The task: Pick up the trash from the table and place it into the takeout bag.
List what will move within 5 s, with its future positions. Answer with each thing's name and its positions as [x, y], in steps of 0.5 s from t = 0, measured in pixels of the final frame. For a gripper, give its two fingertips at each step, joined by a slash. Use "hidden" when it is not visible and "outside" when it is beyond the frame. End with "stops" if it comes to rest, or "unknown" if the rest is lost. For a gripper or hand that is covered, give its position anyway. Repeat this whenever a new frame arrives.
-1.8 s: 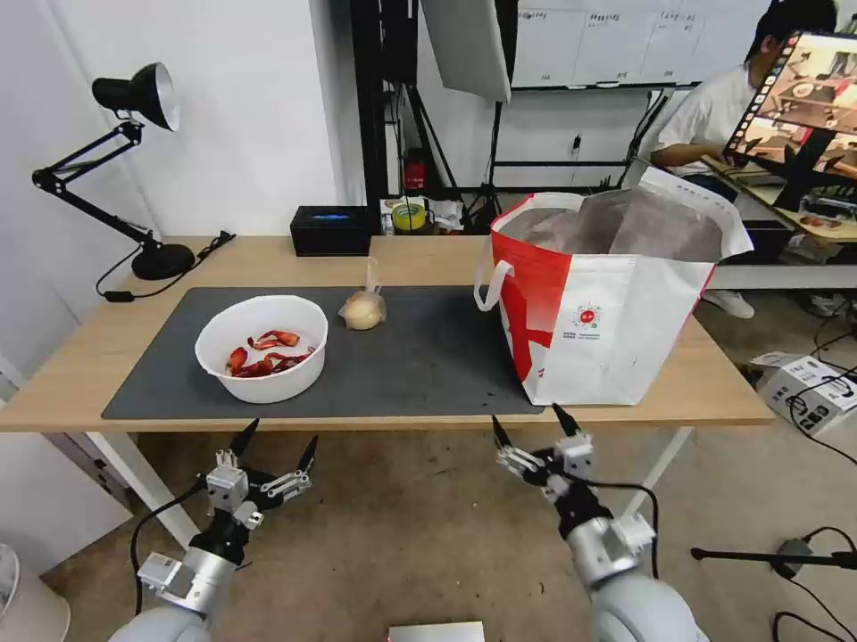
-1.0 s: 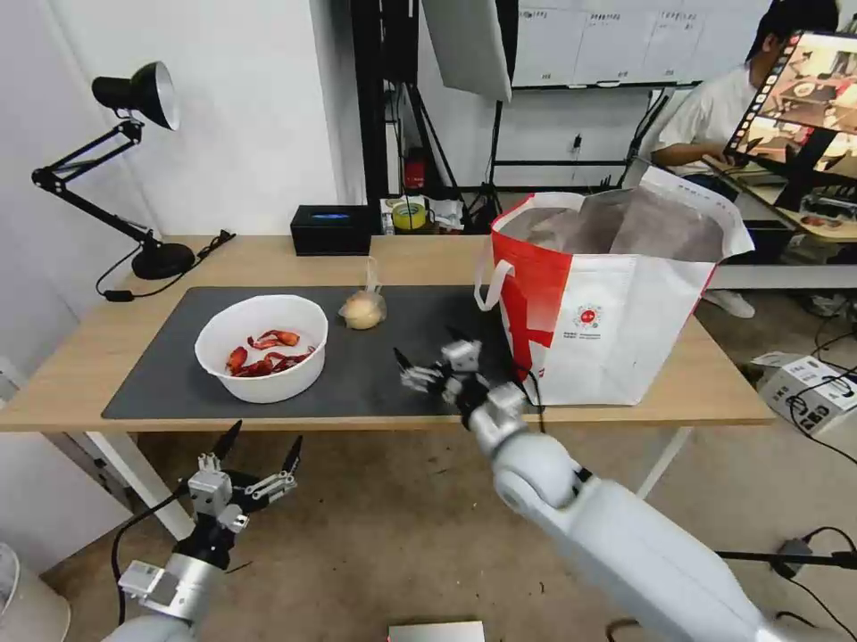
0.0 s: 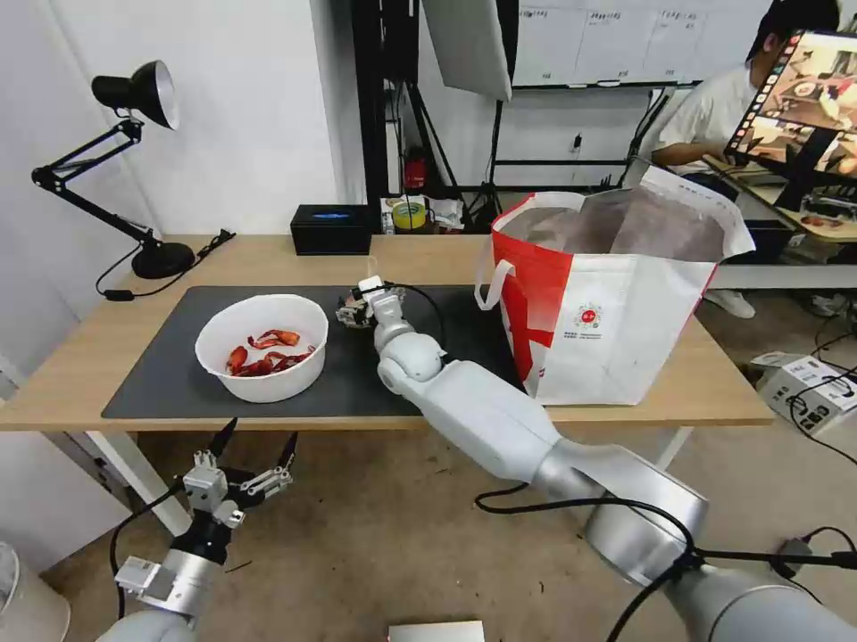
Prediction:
bun in clear plastic bag: [363, 306] [363, 304] [363, 303] [376, 285] [391, 264] [482, 208] [578, 177] [595, 189] [589, 202] hidden hidden
robot's left gripper: [236, 421]/[296, 433] [229, 425]/[290, 436] [227, 428]/[289, 439] [228, 428]/[290, 440] [245, 430]/[305, 442] [247, 432]/[307, 444] [259, 436]/[319, 449] [267, 437]/[326, 450] [269, 437]/[327, 450] [269, 434]/[327, 448] [265, 430]/[324, 443]
robot's right gripper: [387, 284]/[342, 300] [391, 298]/[349, 315] [381, 309]/[351, 322] [369, 316]/[363, 318] [392, 294]/[388, 295] [498, 223]/[494, 224] [578, 202]/[574, 202] [605, 205]/[577, 207] [624, 214]/[560, 221] [624, 214]/[556, 222] [610, 211]/[541, 220]

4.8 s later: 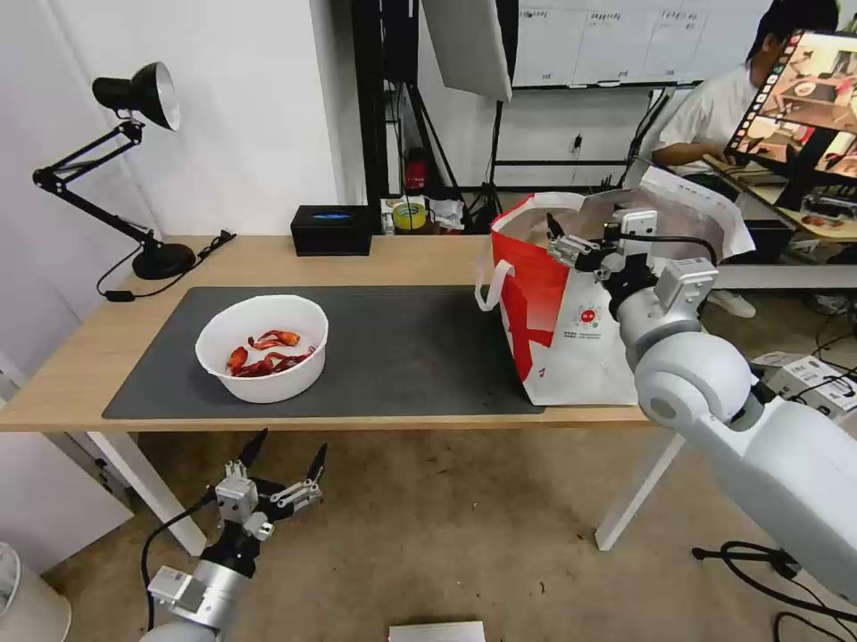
robot's left gripper: [267, 432]/[325, 445] [264, 429]/[322, 443] [255, 436]/[315, 447] [252, 437]/[313, 448] [251, 438]/[312, 450] [248, 438]/[309, 450] [179, 364]/[243, 372] [174, 339]/[230, 349] [163, 355]/[214, 345] [169, 361]/[218, 345] [178, 363]/[226, 344]
robot's right gripper: [616, 208]/[548, 217] [593, 241]/[525, 252] [569, 295]/[501, 313] [567, 387]/[503, 400] [570, 425]/[508, 433] stops

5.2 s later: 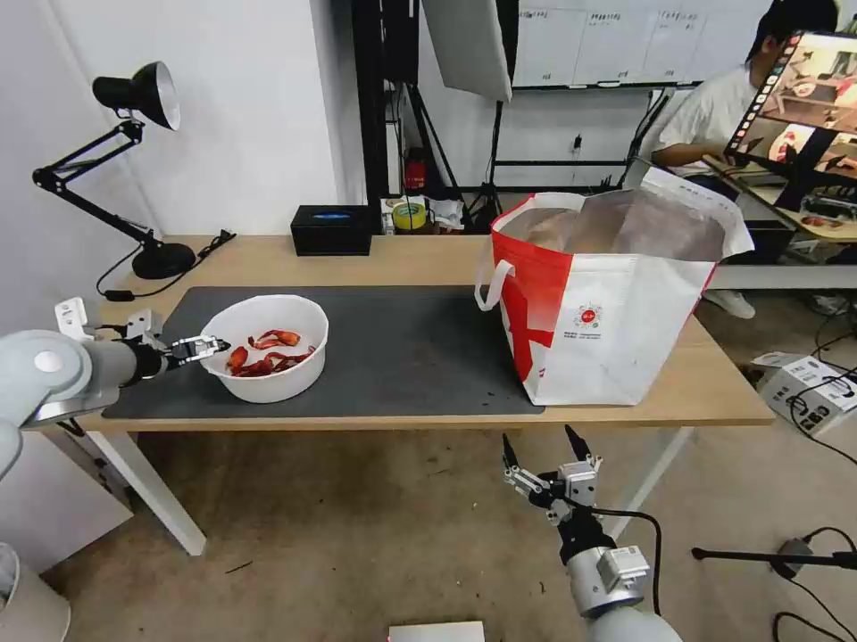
white bowl with crayfish shells: [262, 348] [262, 348] [268, 348] [271, 344] [292, 317] [338, 269] [419, 231] [481, 204] [543, 177] [578, 160] [583, 181]
robot's left gripper: [182, 363]/[230, 345] [194, 368]/[239, 352] [210, 364]/[233, 356] [230, 351]/[231, 351] [250, 316]/[250, 316] [280, 261]/[280, 261] [367, 214]/[367, 214] [423, 151]/[423, 151] [485, 161]/[485, 161] [514, 151]/[515, 151] [509, 160]/[510, 160]

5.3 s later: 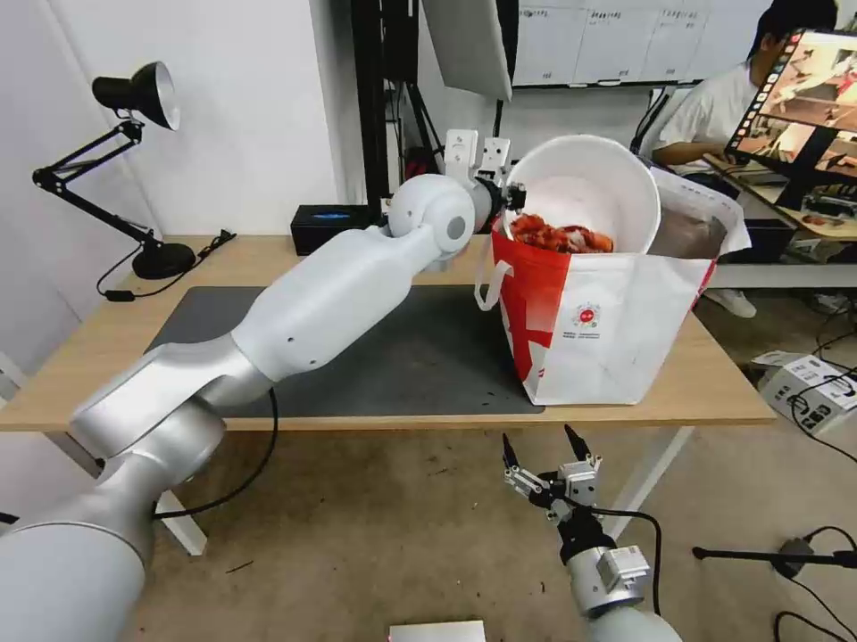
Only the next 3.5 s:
white bowl with crayfish shells: [581, 205] [558, 254] hidden hidden hidden hidden hidden hidden
robot's left gripper: [523, 190]/[523, 190] [517, 217]/[532, 220] [477, 207]/[523, 211] [409, 239]/[460, 241] [338, 269]/[385, 270] [275, 294]/[325, 300] [217, 327]/[273, 331] [191, 382]/[251, 380]

